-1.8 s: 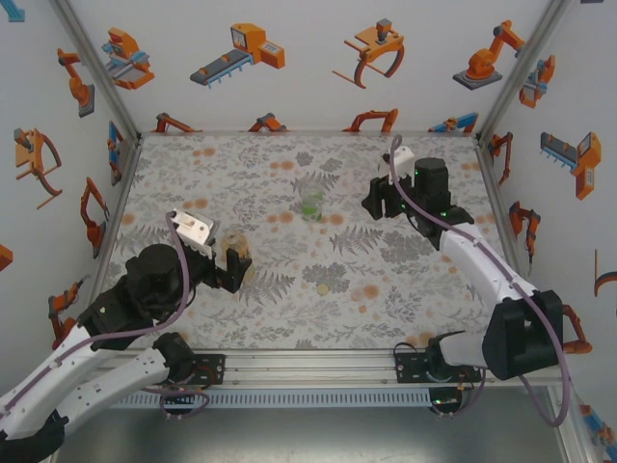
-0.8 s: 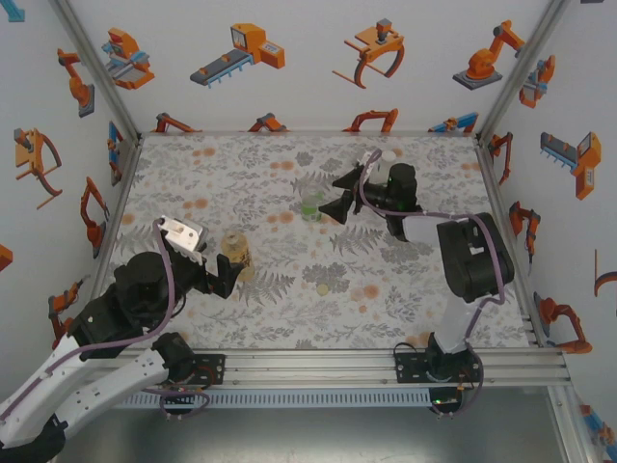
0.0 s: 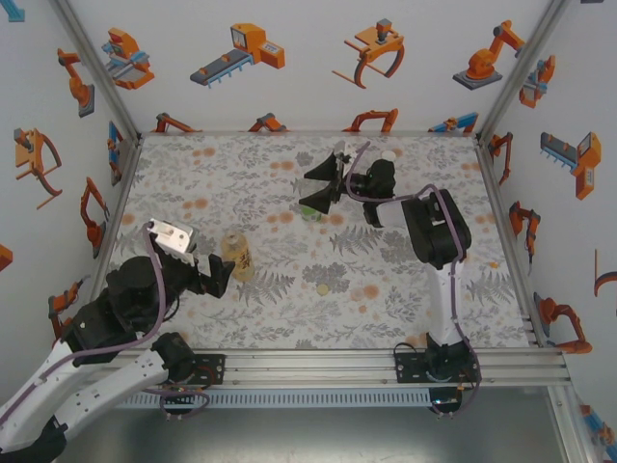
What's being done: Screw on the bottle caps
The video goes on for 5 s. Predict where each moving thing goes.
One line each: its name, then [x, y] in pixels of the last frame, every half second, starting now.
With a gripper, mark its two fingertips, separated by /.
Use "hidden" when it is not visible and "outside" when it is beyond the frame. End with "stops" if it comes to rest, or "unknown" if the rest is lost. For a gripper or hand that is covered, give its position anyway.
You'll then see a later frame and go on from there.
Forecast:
clear bottle with green label: [311, 201] [311, 201] [311, 204] [313, 202] [321, 204] [328, 217] [330, 232] [328, 244] [318, 241] [312, 242] [306, 243]
robot's left gripper: [195, 232]/[230, 248] [195, 232]/[230, 248] [195, 232]/[231, 248] [206, 231]/[240, 250] [245, 224]/[273, 253] [286, 227]/[304, 261] [312, 223]/[324, 261] [337, 232]/[338, 269] [337, 236]/[337, 268] [336, 239]/[337, 264] [321, 236]/[325, 260]
robot's right gripper: [304, 189]/[307, 167] [305, 198]/[307, 180] [305, 197]/[306, 183] [306, 196]/[307, 183] [317, 190]/[319, 176] [331, 200]/[333, 186] [332, 225]/[334, 208] [324, 231]/[326, 211] [318, 233]/[318, 209] [317, 234]/[316, 210] [323, 234]/[327, 203]

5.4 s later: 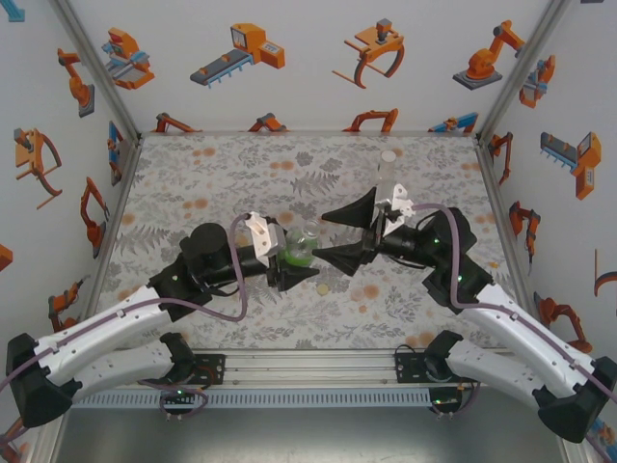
clear bottle with green label: [302, 244] [308, 248] [312, 248] [315, 245] [310, 242] [288, 227] [260, 225] [239, 228] [235, 239] stops
robot's left gripper: [313, 241]/[318, 264] [321, 245]/[324, 268] [322, 239]/[324, 271] [324, 237]/[325, 268] [323, 239]/[325, 264] [289, 218]/[298, 241] [243, 211]/[257, 228] [241, 225]/[253, 244] [234, 234]/[247, 254] stops
robot's right gripper: [321, 238]/[327, 209] [309, 258]/[307, 226] [316, 253]/[316, 226] [322, 250]/[322, 222] [322, 250]/[323, 218] [324, 238]/[336, 207] [317, 226]/[333, 217] [325, 237]/[339, 235] [318, 257]/[332, 254] [314, 263]/[329, 259] [315, 268]/[329, 264]

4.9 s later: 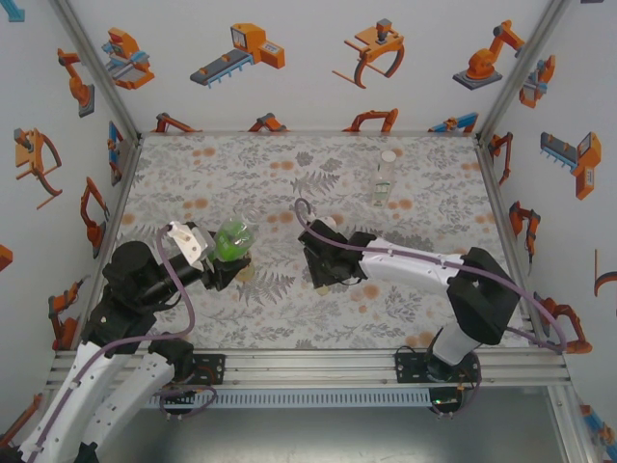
clear bottle with green label: [236, 236] [236, 235] [236, 235] [236, 234] [238, 234] [239, 233] [239, 233] [247, 236] [266, 248] [281, 265] [286, 274]
translucent white bottle cap: [357, 294] [357, 294] hidden hidden hidden hidden hidden hidden hidden [338, 270] [334, 270]
robot's left gripper: [234, 231]/[247, 251] [235, 230]/[248, 250] [235, 230]/[248, 250] [235, 230]/[248, 249] [236, 230]/[249, 249] [238, 230]/[250, 250] [238, 230]/[250, 249] [244, 232]/[255, 252] [264, 241]/[271, 262] [284, 263]/[285, 287] [287, 270]/[286, 293]
robot's right gripper: [312, 267]/[327, 264] [341, 273]/[355, 270] [347, 277]/[363, 275] [347, 280]/[362, 279] [347, 278]/[361, 277] [347, 278]/[361, 278] [347, 279]/[360, 278] [347, 278]/[359, 277] [342, 253]/[352, 248] [338, 263]/[342, 249] [328, 269]/[328, 253]

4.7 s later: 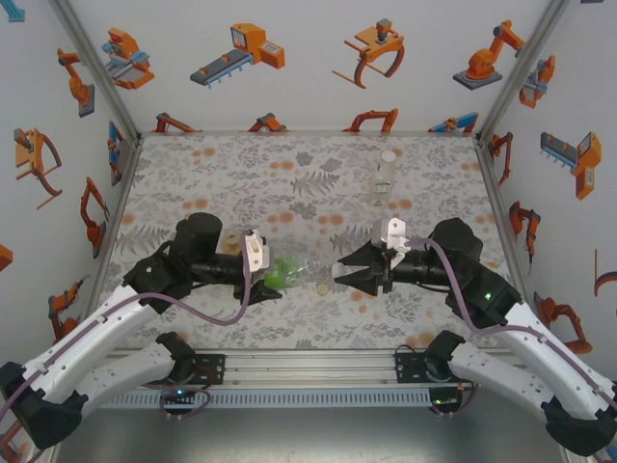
clear bottle with green label: [287, 272] [286, 275] [285, 278] [283, 280] [282, 280] [282, 281] [281, 284] [279, 285] [287, 271] [300, 267] [307, 267]
translucent white bottle cap: [338, 270] [331, 271] [324, 271] [318, 272] [319, 272] [317, 275] [312, 277] [309, 277] [314, 259] hidden hidden
robot's left gripper: [287, 266]/[287, 290] [287, 272]/[286, 295] [286, 274]/[285, 297] [285, 275]/[284, 297] [284, 275]/[283, 298] [284, 276]/[283, 299] [283, 279]/[281, 302] [283, 280]/[281, 303] [289, 267]/[289, 290] [302, 265]/[304, 286] [316, 263]/[316, 285]
robot's right gripper: [335, 271]/[337, 255] [323, 270]/[322, 253] [316, 274]/[315, 257] [314, 274]/[313, 258] [316, 277]/[314, 260] [314, 279]/[312, 262] [310, 281]/[308, 264] [308, 282]/[305, 265] [313, 251]/[317, 240] [330, 240]/[337, 243] [335, 240]/[350, 244]

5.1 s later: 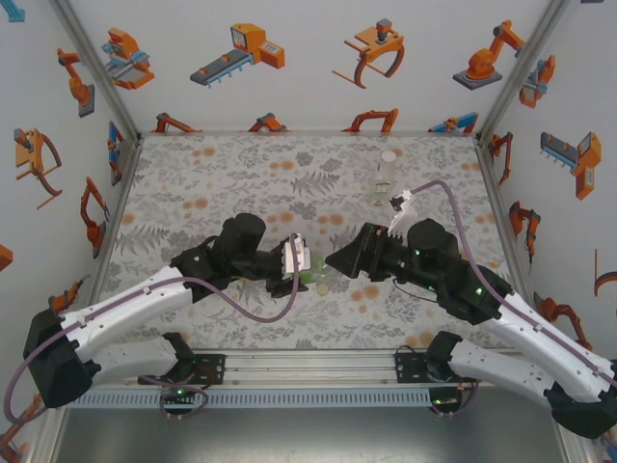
robot's left gripper: [317, 263]/[317, 285] [317, 269]/[316, 292] [312, 273]/[310, 296] [311, 276]/[309, 299] [311, 276]/[309, 299] [311, 273]/[309, 296] [312, 260]/[314, 282] [319, 261]/[320, 284] [320, 272]/[318, 295] stops
robot's right gripper: [336, 240]/[353, 243] [344, 272]/[354, 241] [332, 295]/[328, 263] [330, 288]/[327, 262] [329, 285]/[327, 268] [327, 270]/[329, 254] [339, 235]/[346, 237] [346, 235]/[362, 236] [341, 278]/[347, 246] [334, 292]/[330, 265] [334, 288]/[331, 267]

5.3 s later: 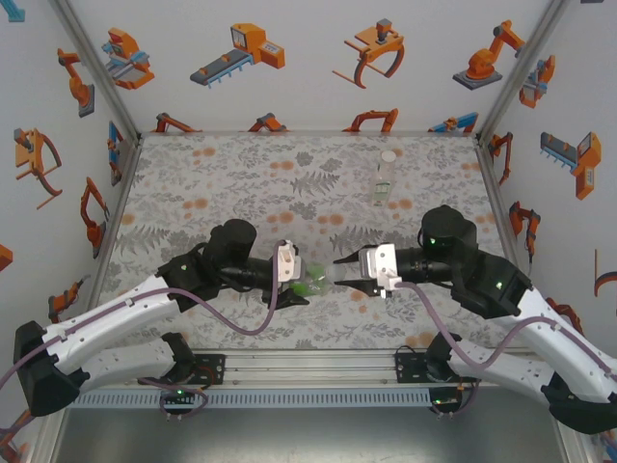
clear bottle with green label: [312, 279] [312, 263] [316, 269] [320, 274] [324, 280] [323, 279] [322, 278] [321, 274] [318, 259] stops
translucent white bottle cap: [337, 273] [336, 252] [340, 260] [344, 268] [348, 276] [347, 273] [346, 270] [345, 268] hidden hidden hidden
robot's left gripper: [317, 275]/[315, 298] [317, 257]/[320, 280] [322, 255]/[325, 277] [327, 261]/[328, 284] [329, 280]/[326, 302] [329, 281]/[325, 304] [329, 282]/[325, 305] [328, 270]/[327, 293] [325, 257]/[328, 279] [326, 255]/[330, 277] [327, 251]/[331, 273]
robot's right gripper: [332, 283]/[330, 265] [337, 238]/[344, 232] [349, 231]/[358, 235] [358, 244]/[372, 228] [343, 289]/[343, 260] [342, 289]/[341, 265] [340, 285]/[340, 268] [340, 253]/[346, 242] [345, 228]/[354, 229] stops

